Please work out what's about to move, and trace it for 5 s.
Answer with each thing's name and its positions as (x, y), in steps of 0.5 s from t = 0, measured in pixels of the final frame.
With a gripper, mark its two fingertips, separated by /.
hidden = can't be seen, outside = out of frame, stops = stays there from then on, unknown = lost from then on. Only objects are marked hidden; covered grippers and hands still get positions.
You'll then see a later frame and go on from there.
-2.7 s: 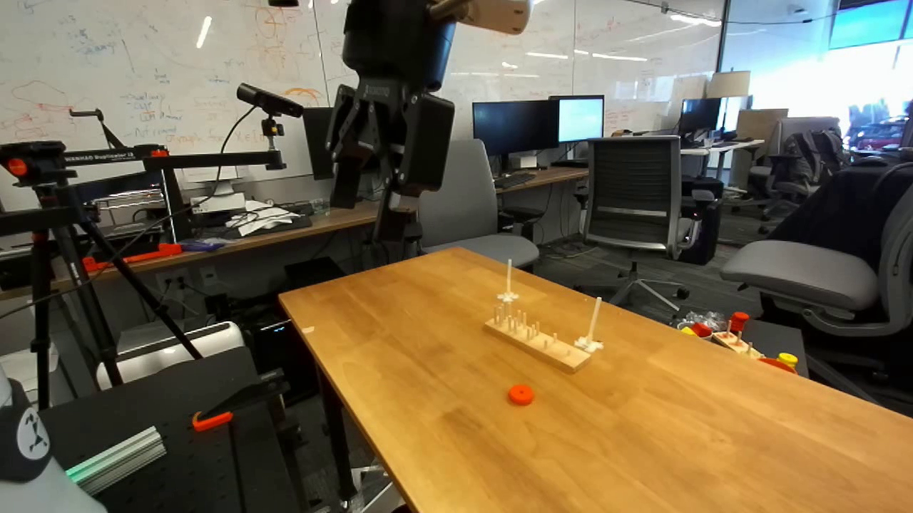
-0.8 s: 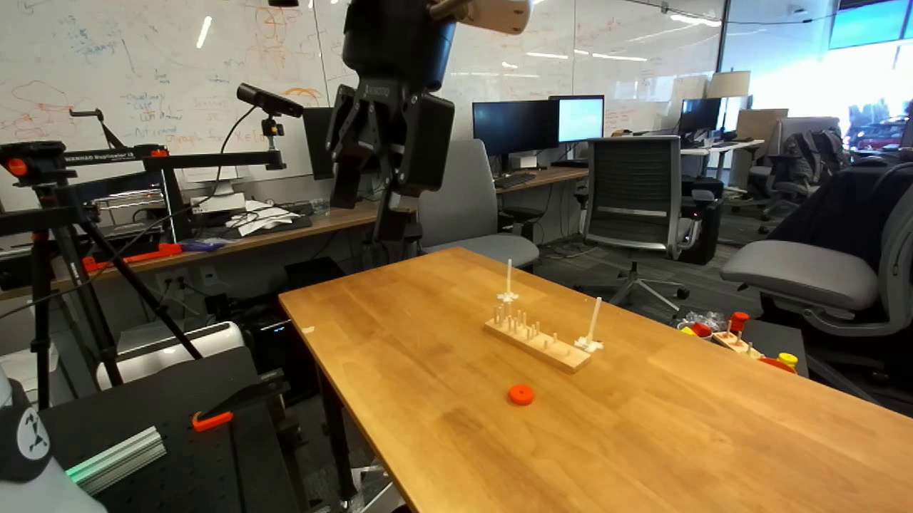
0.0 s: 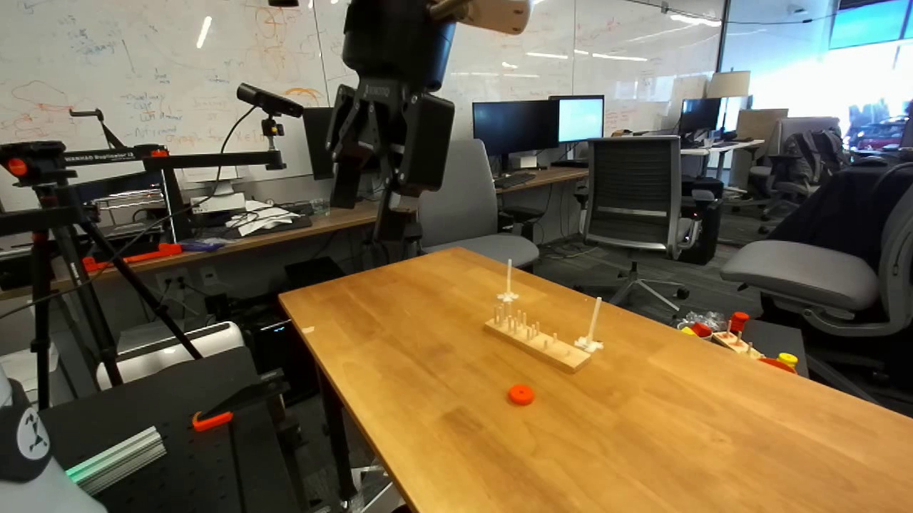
gripper: (389, 241)/(345, 211) (389, 241)/(345, 211) (389, 241)/(345, 211) (389, 241)/(345, 211) (389, 241)/(345, 211) (390, 241)/(345, 211) (508, 221)/(453, 202) (598, 251)/(542, 234) (601, 317)/(553, 295) (574, 350)/(531, 326) (553, 371)/(513, 347)

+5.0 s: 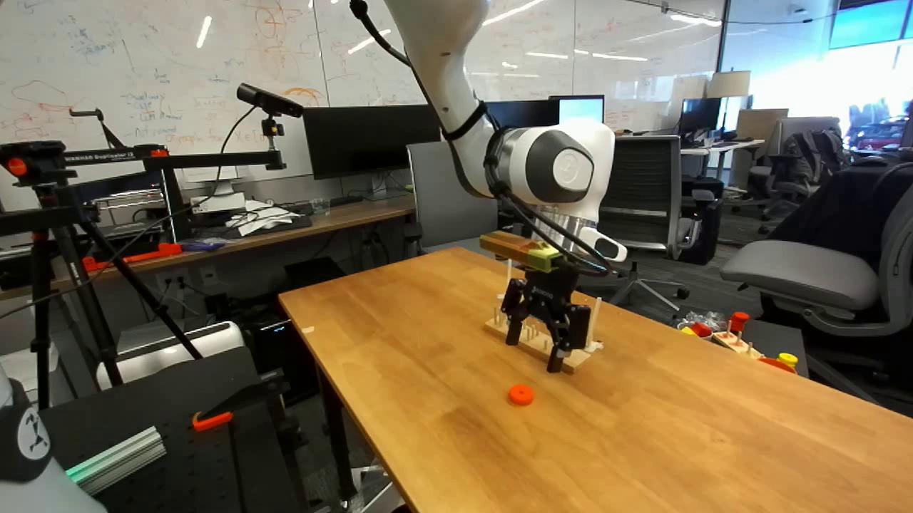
gripper: (553, 371)/(513, 347) (543, 393)/(505, 366) (543, 388)/(505, 362) (552, 403)/(513, 375) (543, 398)/(509, 369) (530, 401)/(501, 369) (522, 411)/(496, 376) (521, 417)/(497, 384) (532, 421)/(503, 389) (520, 404)/(505, 390) (526, 406)/(510, 393)

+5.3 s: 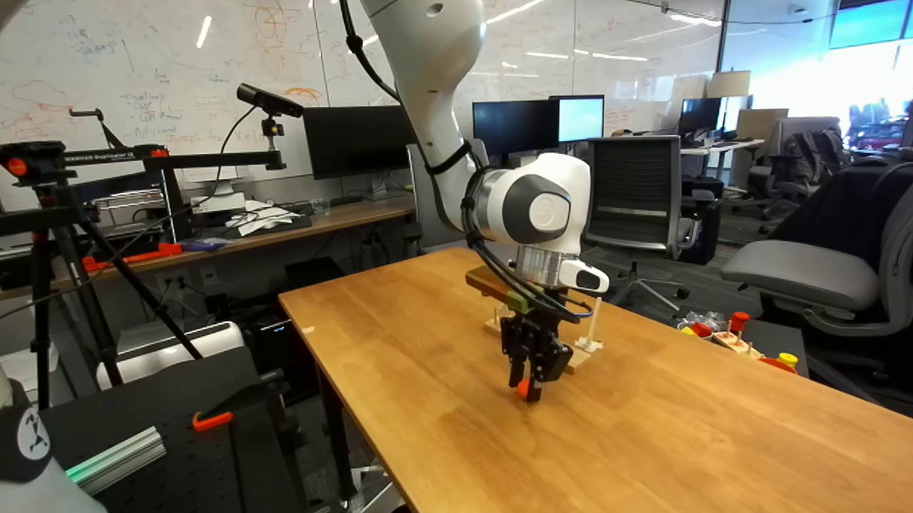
orange disc: (525, 388) (542, 355) (551, 335) (544, 327) (541, 331) (542, 334) (543, 335) (544, 337) (544, 336) (541, 333) (538, 330)
gripper: (532, 401)/(516, 388) (551, 363)/(534, 353) (562, 343)/(545, 334) (550, 335)/(535, 326) (547, 341)/(532, 332) (549, 343)/(534, 333) (551, 347)/(536, 336) (551, 348)/(537, 338) (550, 347)/(536, 336) (547, 344)/(533, 333) (544, 341)/(530, 331)

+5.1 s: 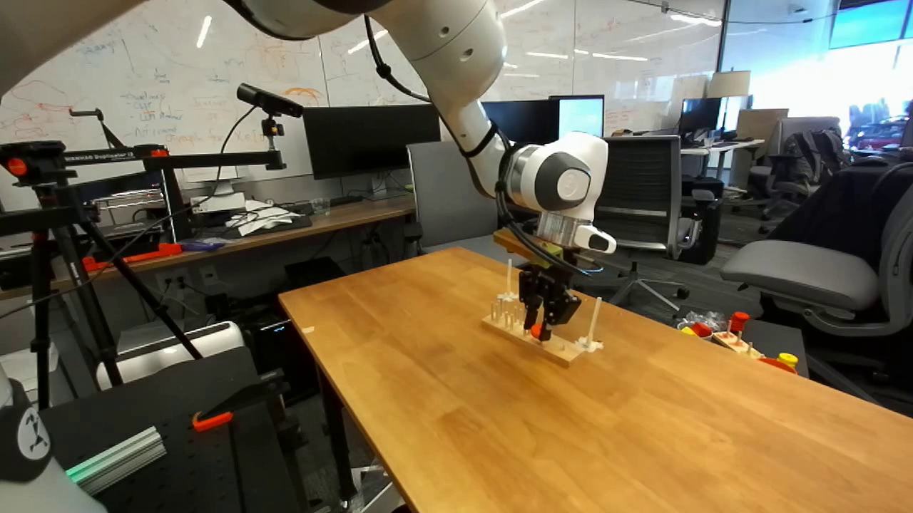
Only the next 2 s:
gripper: (544, 340)/(530, 330) (544, 344)/(531, 333) (545, 352)/(529, 340) (561, 332)/(530, 312) (577, 256)/(539, 247)

